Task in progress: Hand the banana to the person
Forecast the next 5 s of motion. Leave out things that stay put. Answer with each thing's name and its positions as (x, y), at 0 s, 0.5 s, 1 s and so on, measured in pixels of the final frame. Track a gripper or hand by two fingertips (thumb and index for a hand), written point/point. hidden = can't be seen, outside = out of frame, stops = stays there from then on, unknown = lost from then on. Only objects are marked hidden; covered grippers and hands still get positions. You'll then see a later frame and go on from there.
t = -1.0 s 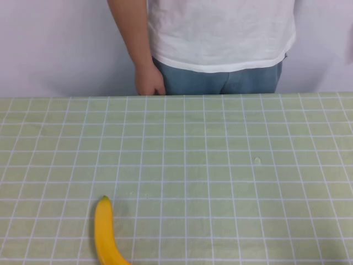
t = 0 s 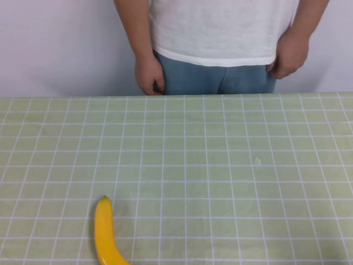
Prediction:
yellow banana: (107, 236) (107, 236) (107, 236) (107, 236) (107, 236) (107, 236) (107, 236) (108, 196) (138, 70) (163, 93) (171, 99)
black robot gripper: outside outside outside (39, 200)/(26, 219) (85, 209)/(75, 232) (118, 205)/(111, 230) (116, 219)/(95, 233) (125, 165)/(106, 179) (161, 42)/(138, 63) (199, 72)/(171, 88) (198, 58)/(170, 76)
hand on the left: (162, 90)/(159, 95) (164, 92)/(157, 97) (164, 92)/(157, 97) (163, 92)/(157, 96) (163, 92)/(158, 96) (163, 92)/(157, 97) (163, 92)/(157, 97) (179, 90)/(175, 96) (136, 119)/(176, 160) (135, 113)/(175, 152) (136, 112)/(174, 141)
hand on the right: (268, 69)/(272, 76) (282, 71)/(285, 73) (277, 70)/(280, 72) (278, 69)/(280, 72) (277, 69)/(280, 71) (277, 70)/(280, 72) (277, 70)/(280, 72) (276, 70)/(279, 72) (279, 68)/(282, 70) stops

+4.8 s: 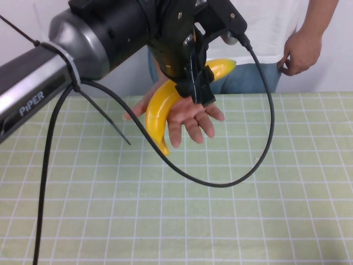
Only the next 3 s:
yellow banana: (174, 95) (166, 106) (164, 110) (166, 110) (168, 110) (170, 110) (172, 110)
black robot gripper: (210, 75)/(183, 91) (179, 33)/(151, 54) (115, 30)/(90, 53) (59, 141)/(50, 178) outside outside outside
hand on the left: (125, 116)/(175, 146) (151, 106)/(172, 133) (169, 99)/(176, 109) (176, 99)/(182, 98) (180, 100)/(186, 99) (184, 100)/(189, 98) (187, 99)/(192, 98)

